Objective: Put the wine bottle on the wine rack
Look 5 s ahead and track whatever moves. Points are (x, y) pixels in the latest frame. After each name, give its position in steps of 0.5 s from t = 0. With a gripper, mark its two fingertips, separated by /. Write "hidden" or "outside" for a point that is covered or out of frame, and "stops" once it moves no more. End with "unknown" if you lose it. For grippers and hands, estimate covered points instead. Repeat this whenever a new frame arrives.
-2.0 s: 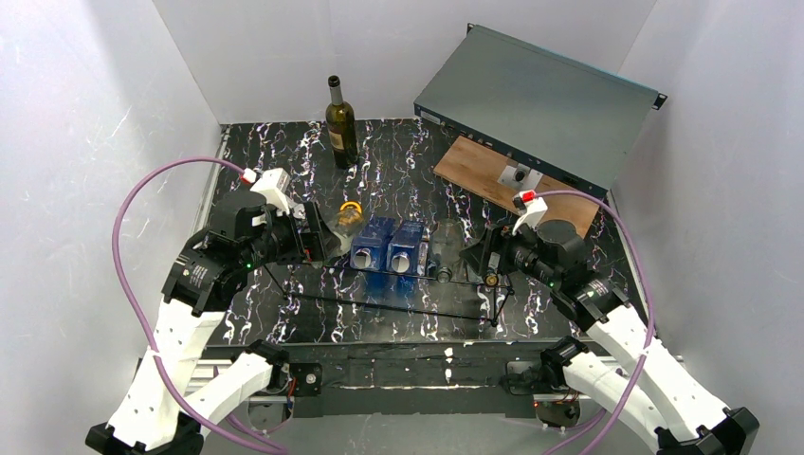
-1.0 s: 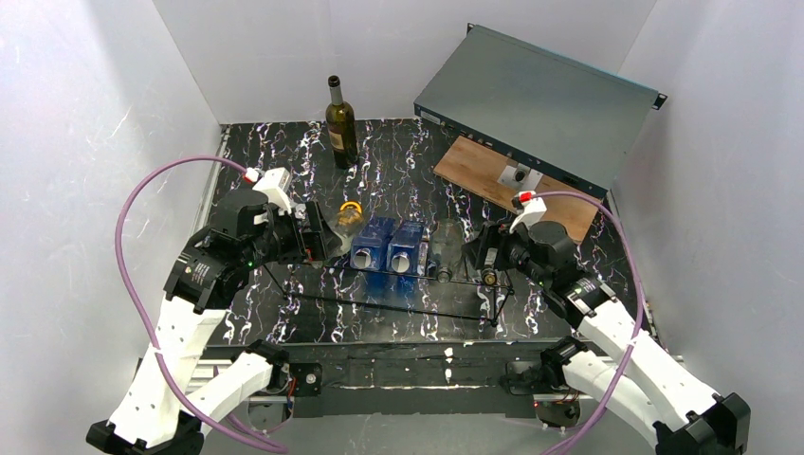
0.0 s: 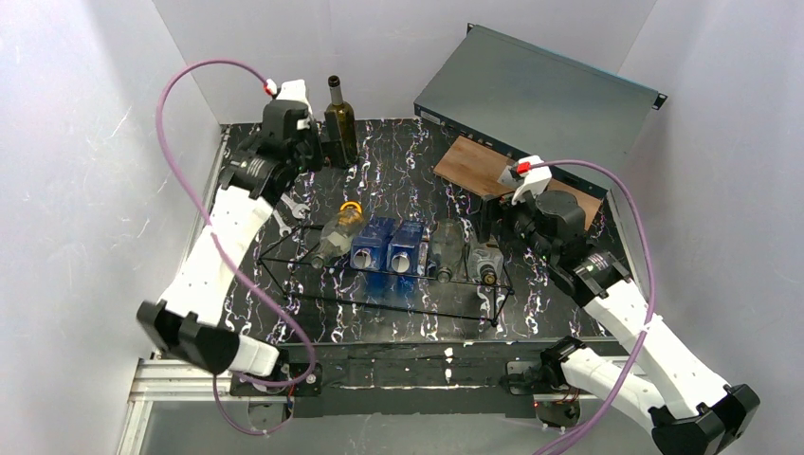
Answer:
dark green wine bottle: (342, 128) (342, 128) (342, 128) (341, 128) (338, 131) (327, 140) (311, 147) (305, 174) (305, 193) (302, 206) (299, 217)
robot's left gripper: (279, 181)/(317, 177) (288, 136)/(322, 133) (295, 131)/(323, 131) (305, 125)/(312, 125) (301, 127)/(308, 127) (289, 131)/(296, 131) (271, 136)/(280, 135) (265, 162)/(274, 161) (267, 181)/(276, 180) (265, 191)/(274, 190) (265, 208)/(273, 206)
robot's right gripper: (471, 214)/(507, 204) (474, 212)/(511, 200) (477, 213)/(514, 199) (477, 209)/(514, 195) (479, 204)/(517, 190) (472, 207)/(509, 190) (471, 207)/(508, 190) (469, 206)/(506, 193) stops

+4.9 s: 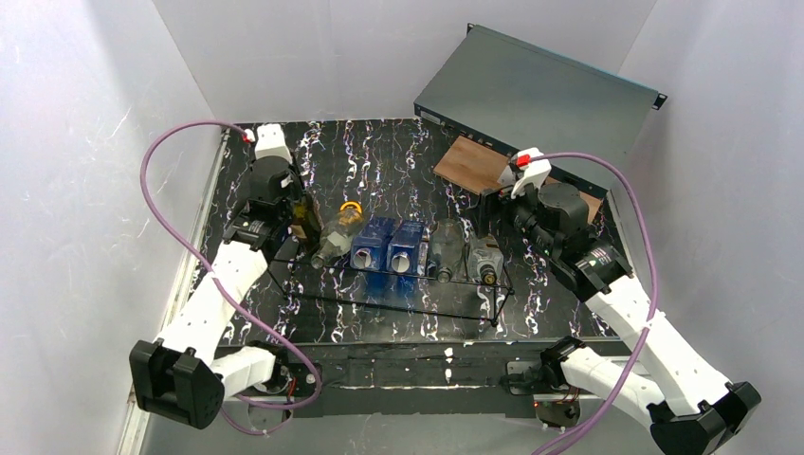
dark green wine bottle: (299, 216) (296, 220) (293, 225) (294, 231) (300, 233) stops
robot's left gripper: (266, 201)/(274, 200) (264, 215)/(273, 213) (262, 230)/(271, 228) (268, 244)/(277, 242) (272, 253)/(280, 251) (269, 259)/(277, 257) (265, 261)/(278, 257) (254, 263)/(284, 254) (240, 252)/(281, 241) (223, 196)/(269, 187) (208, 158)/(259, 151)
robot's right gripper: (468, 209)/(504, 197) (464, 212)/(500, 200) (462, 213)/(497, 200) (457, 217)/(491, 205) (456, 218)/(490, 206) (457, 219)/(490, 207) (457, 219)/(491, 207) (458, 217)/(491, 205) (460, 202)/(495, 189) (490, 166)/(534, 155) (562, 133)/(618, 133)

